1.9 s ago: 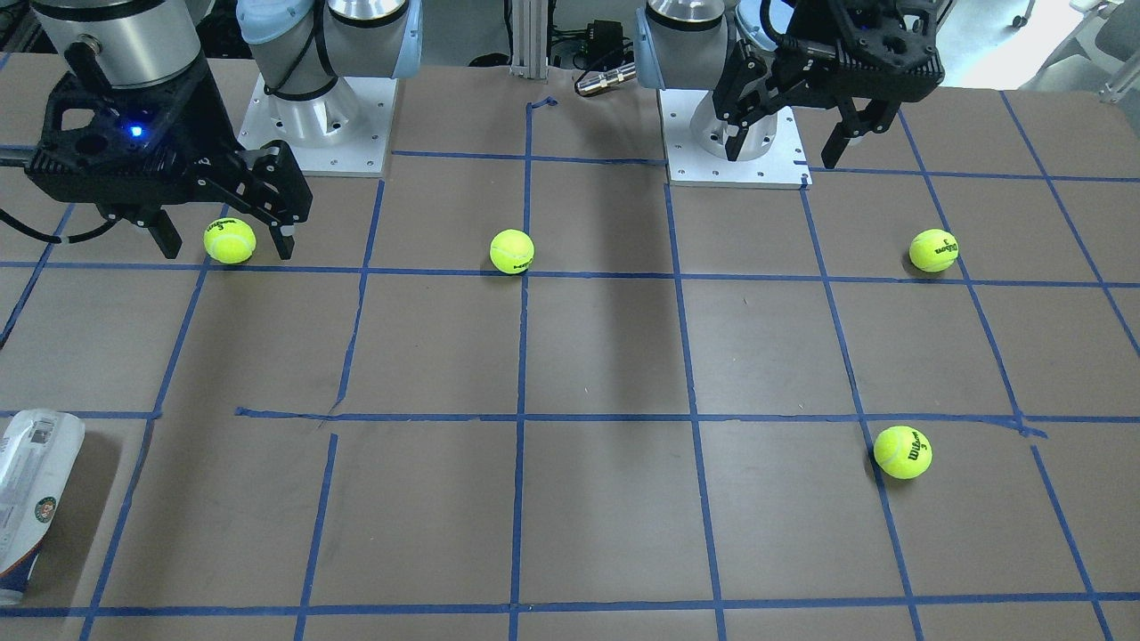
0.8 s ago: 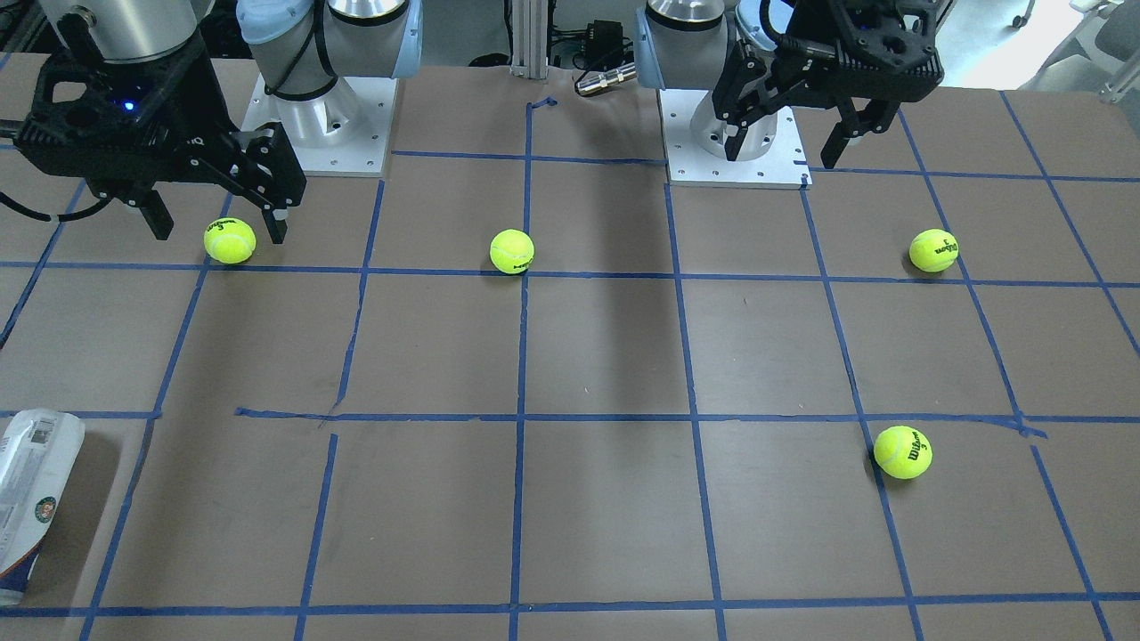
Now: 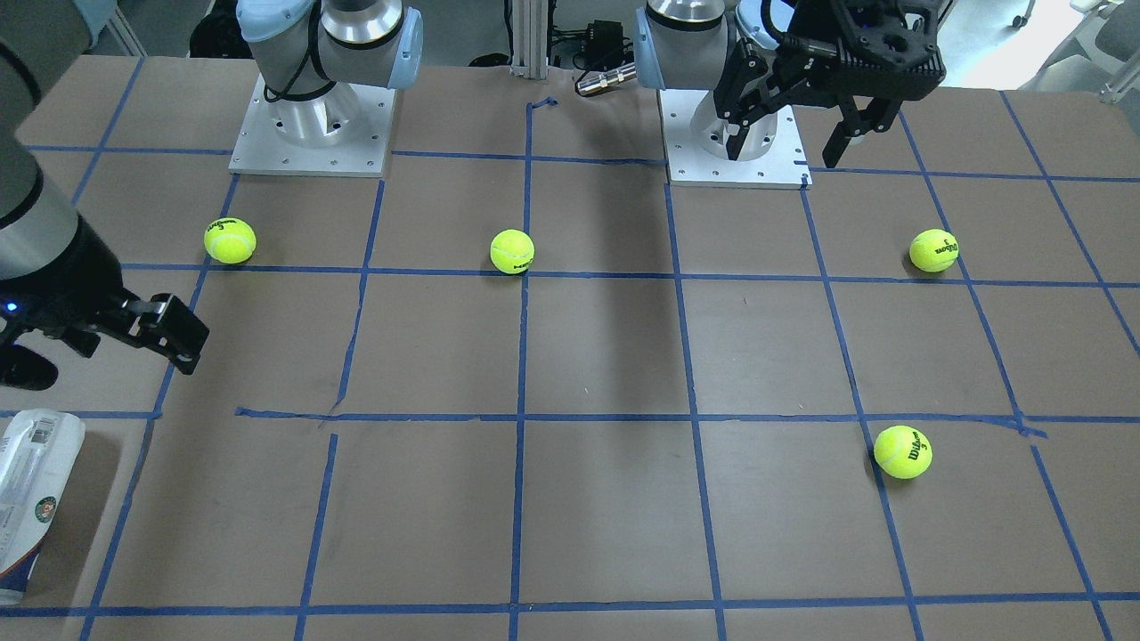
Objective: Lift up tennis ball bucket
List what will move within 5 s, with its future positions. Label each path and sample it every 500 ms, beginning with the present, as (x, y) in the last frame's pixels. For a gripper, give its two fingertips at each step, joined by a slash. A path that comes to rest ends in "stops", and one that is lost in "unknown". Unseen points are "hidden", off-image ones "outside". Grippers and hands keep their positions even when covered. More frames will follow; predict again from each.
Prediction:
clear tennis ball can with white label: (21, 506) (21, 506) (21, 506) (21, 506) (21, 506) (20, 505) (21, 504) (23, 502) (72, 482) (131, 457) (216, 433)
robot's right gripper: (190, 361)/(97, 346) (66, 487)/outside (0, 561)/outside (7, 567)/outside (22, 578)/outside (31, 587)/outside (33, 586)/outside (32, 581)/outside (35, 565)/outside (130, 541)/(60, 547) (296, 482)/(231, 505)

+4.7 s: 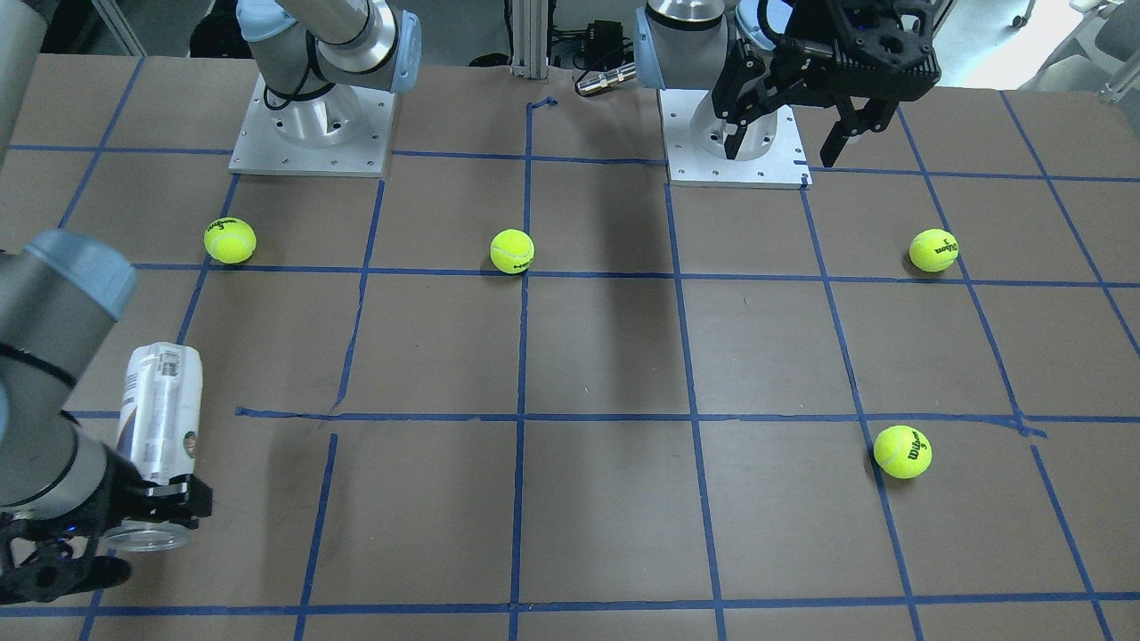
clear tennis ball can with white label: (155, 447) (256, 425) (357, 403) (441, 393) (501, 396) (518, 404) (535, 412) (551, 419) stops
robot's left gripper: (819, 164)/(731, 157) (821, 164)/(732, 157) (821, 163)/(732, 157) (821, 164)/(733, 157) (817, 168)/(729, 160) (815, 172)/(727, 164) (817, 174)/(729, 166) (818, 176)/(731, 169) (818, 183)/(732, 173) (817, 192)/(731, 178) (814, 234)/(733, 211)
robot's right gripper: (200, 518)/(132, 530) (348, 462)/(287, 494) (476, 421)/(435, 465) (556, 396)/(543, 444) (587, 389)/(590, 434) (605, 394)/(608, 437) (612, 401)/(613, 444) (621, 408)/(616, 454) (618, 401)/(609, 458) (618, 399)/(609, 456) (607, 401)/(595, 461)

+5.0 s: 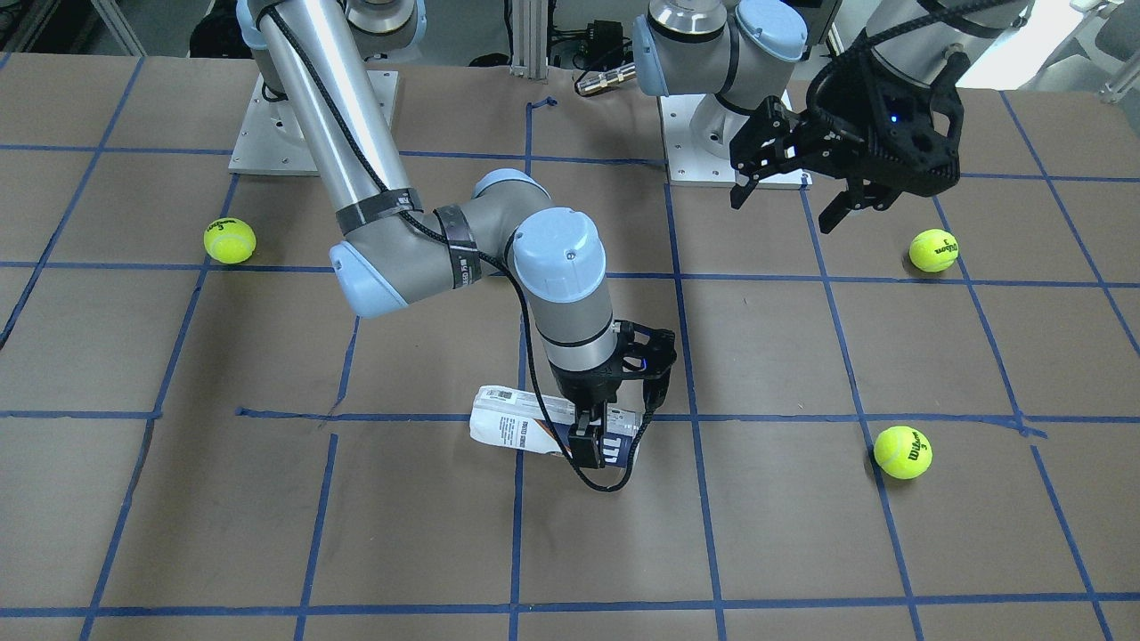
clear tennis ball can with white label: (556, 426) (553, 438) (550, 448) (550, 450) (550, 449) (550, 448) (550, 447) (551, 447) (556, 442) (564, 415) (614, 425)
robot's left gripper: (815, 231)/(734, 208) (776, 299)/(705, 271) (734, 398)/(674, 368) (680, 451)/(632, 424) (652, 470)/(611, 447) (633, 463)/(600, 447) (617, 464)/(588, 452) (603, 462)/(591, 458) (593, 453)/(593, 453) (594, 417)/(594, 417) (620, 402)/(620, 402)
robot's right gripper: (608, 401)/(596, 460) (556, 406)/(533, 470) (445, 394)/(399, 461) (359, 329)/(292, 390) (332, 287)/(242, 322) (326, 266)/(228, 274) (304, 243)/(205, 232) (307, 243)/(213, 228) (304, 228)/(209, 214) (297, 206)/(200, 192) (290, 192)/(191, 177)

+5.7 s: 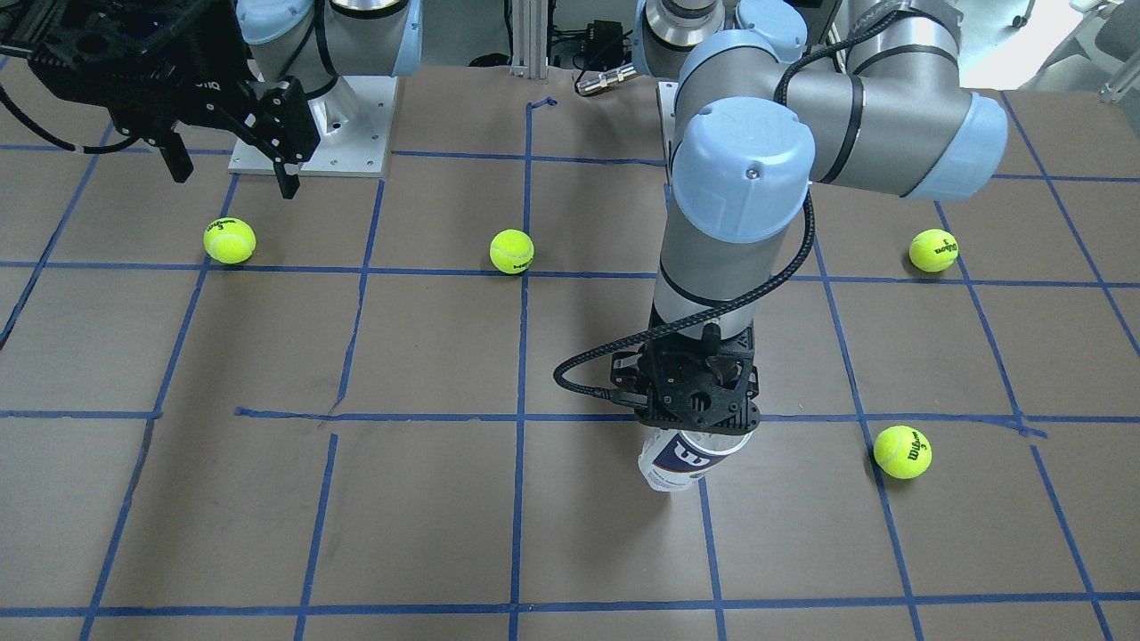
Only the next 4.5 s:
clear tennis ball can with white label: (688, 445) (667, 471) (654, 487) stops
robot's left gripper: (668, 423)/(668, 423) (636, 463)/(636, 463) (620, 473)/(620, 473) (651, 466)/(596, 459) (675, 418)/(586, 406) (695, 293)/(604, 280) (725, 223)/(639, 211) (838, 182)/(748, 170) (854, 194)/(762, 184) (853, 200)/(762, 193)
robot's right gripper: (288, 192)/(189, 177) (289, 193)/(191, 177) (289, 193)/(191, 178) (290, 194)/(192, 178) (290, 194)/(192, 179) (289, 194)/(191, 179) (289, 194)/(192, 178) (290, 194)/(193, 179) (292, 194)/(195, 179) (307, 179)/(207, 171)

